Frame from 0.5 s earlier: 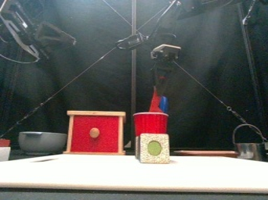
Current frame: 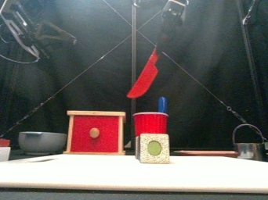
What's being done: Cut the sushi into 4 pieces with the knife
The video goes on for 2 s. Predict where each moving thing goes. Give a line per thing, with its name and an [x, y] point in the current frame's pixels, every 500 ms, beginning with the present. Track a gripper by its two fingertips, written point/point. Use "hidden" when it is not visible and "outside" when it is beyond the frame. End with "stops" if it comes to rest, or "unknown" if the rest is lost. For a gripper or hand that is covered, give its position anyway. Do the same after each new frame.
red plastic knife: [149, 72] [137, 60] [131, 54] stops
left gripper: [76, 40]/[75, 44] [74, 31]/[81, 51] [88, 41]/[91, 59] [100, 51]/[100, 66] [105, 56]/[105, 68]
right gripper: [158, 54]/[157, 52] [156, 44]/[157, 42] [155, 44]/[156, 45] stops

